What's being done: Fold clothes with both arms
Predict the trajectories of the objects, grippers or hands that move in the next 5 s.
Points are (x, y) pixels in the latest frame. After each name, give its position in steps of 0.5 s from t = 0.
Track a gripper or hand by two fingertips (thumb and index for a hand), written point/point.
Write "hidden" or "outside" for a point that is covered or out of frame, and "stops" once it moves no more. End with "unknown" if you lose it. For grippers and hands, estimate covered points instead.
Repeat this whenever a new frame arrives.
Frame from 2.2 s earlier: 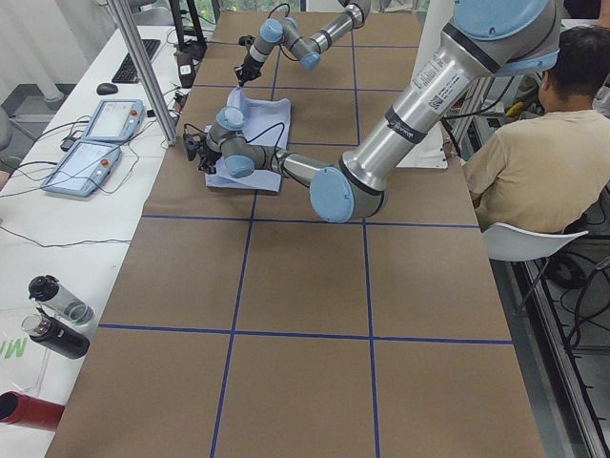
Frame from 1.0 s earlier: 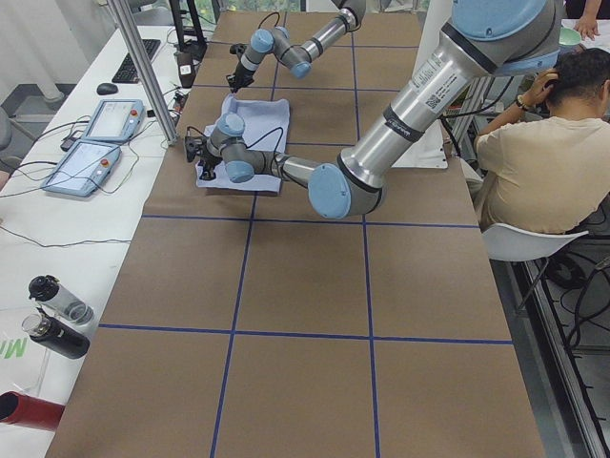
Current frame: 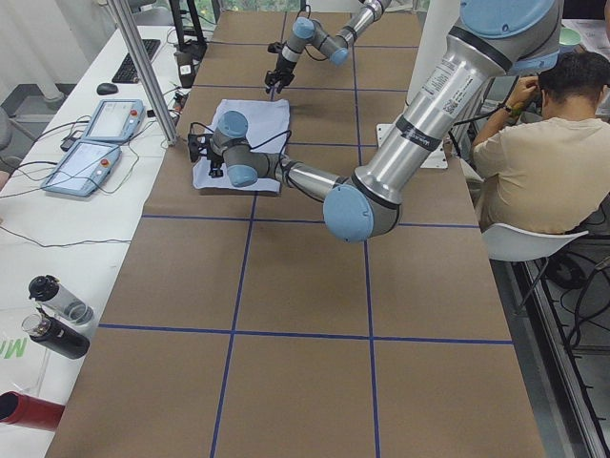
light blue cloth: (245, 144) (245, 144) (245, 144) (257, 138) (280, 126) (307, 120) (322, 119) stops
human hand on the left: (536, 91)/(539, 79) (531, 91)/(533, 79) (526, 91)/(528, 78) (523, 91)/(525, 78) (522, 91)/(524, 79) (522, 91)/(524, 80) outside outside outside outside outside
robot's left gripper: (212, 175)/(210, 160) (213, 178)/(211, 164) (213, 180)/(212, 166) (213, 181)/(212, 166) (214, 177)/(213, 163) (224, 163)/(222, 149) (261, 157)/(256, 142) (296, 170)/(290, 157) (303, 175)/(297, 162) (305, 175)/(299, 164) (301, 171)/(301, 171)
robot's right gripper: (267, 94)/(276, 93) (281, 102)/(290, 101) (281, 102)/(286, 102) (285, 98)/(285, 98) (319, 91)/(319, 91) (370, 96)/(370, 96) (385, 91)/(390, 87) (353, 82)/(365, 79) (338, 88)/(350, 85) stops

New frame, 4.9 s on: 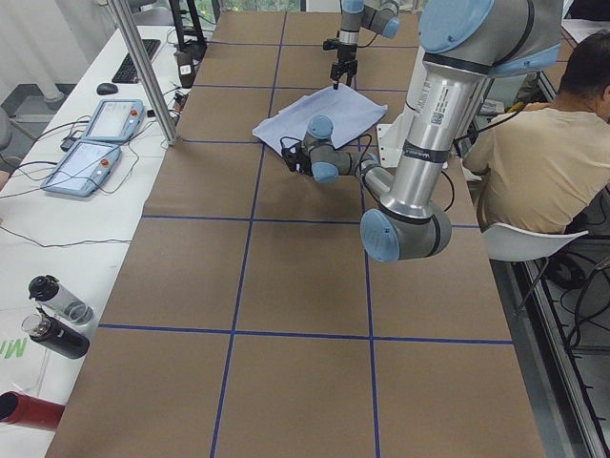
light blue cloth: (322, 119) (311, 128) (301, 136) (294, 141) (290, 142) (287, 143) stops
robot's left gripper: (301, 171)/(301, 171) (285, 170)/(285, 170) (238, 159)/(238, 158) (215, 154)/(215, 152) (209, 161)/(207, 148) (210, 162)/(209, 148) stops
robot's right gripper: (336, 90)/(348, 87) (335, 90)/(346, 87) (330, 88)/(343, 85) (325, 88)/(338, 85) (327, 100)/(339, 98) (336, 116)/(349, 114) (333, 122)/(347, 119) (332, 122)/(346, 118) (331, 121)/(345, 117) (331, 123)/(344, 119) (338, 123)/(340, 122)

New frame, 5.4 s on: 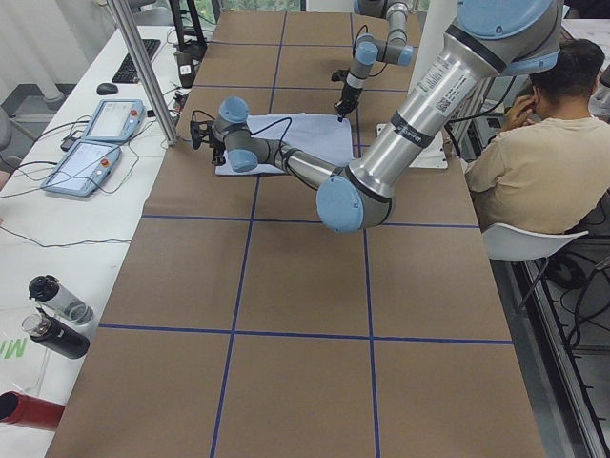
light blue cloth: (285, 143) (285, 143) (285, 143) (285, 143) (285, 143) (285, 143) (285, 143) (280, 143) (272, 144) (266, 143) (261, 142)
robot's left gripper: (215, 163)/(213, 148) (268, 154)/(263, 139) (325, 161)/(319, 148) (340, 168)/(333, 157) (344, 170)/(339, 161) (348, 169)/(345, 164) (348, 163)/(348, 163) (344, 141)/(344, 140) (309, 123)/(309, 123) (267, 130)/(267, 130) (240, 143)/(240, 143)
robot's right gripper: (340, 121)/(340, 121) (340, 118)/(340, 118) (340, 118)/(340, 118) (340, 118)/(340, 118) (340, 118)/(340, 118) (340, 118)/(340, 118) (340, 118)/(340, 118) (331, 106)/(332, 106) (308, 93)/(308, 93) (274, 91)/(274, 91) (251, 98)/(251, 98)

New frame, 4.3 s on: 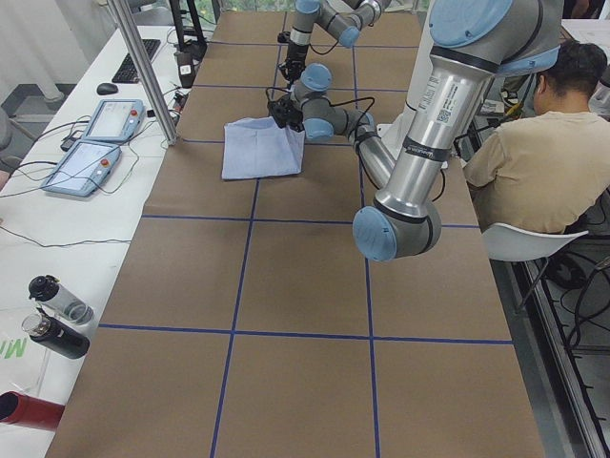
light blue cloth: (268, 144) (263, 143) (259, 142) (255, 140) (253, 141) stops
robot's left gripper: (286, 126)/(286, 125) (251, 136)/(251, 136) (234, 148)/(234, 148) (228, 156)/(228, 156) (225, 160)/(225, 159) (223, 163)/(220, 155) (216, 164)/(212, 152) (213, 163)/(210, 150) (205, 180)/(205, 165) (197, 212)/(203, 198) (187, 257)/(198, 243)
robot's right gripper: (290, 90)/(291, 90) (261, 95)/(261, 95) (243, 101)/(243, 101) (234, 104)/(235, 104) (231, 107)/(231, 107) (231, 111)/(233, 110) (221, 107)/(234, 105) (213, 90)/(232, 87) (226, 67)/(240, 62) (247, 45)/(256, 38) (269, 23)/(272, 16)

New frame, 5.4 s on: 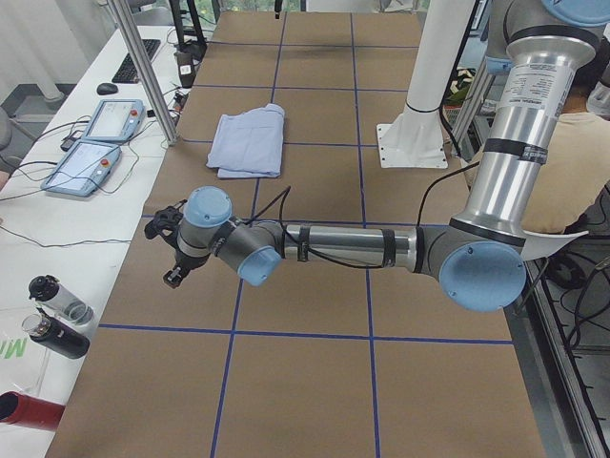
robot's left gripper: (177, 285)/(191, 270) (187, 297)/(206, 276) (208, 299)/(231, 273) (203, 304)/(225, 278) (209, 304)/(229, 276) (209, 297)/(229, 269) (209, 289)/(230, 263) (208, 281)/(229, 256) (207, 279)/(228, 253) stops
robot's right gripper: (279, 20)/(281, 12) (287, 21)/(287, 13) (289, 22)/(289, 15) (291, 23)/(291, 16) (289, 19)/(289, 12) (290, 11)/(292, 3) stops

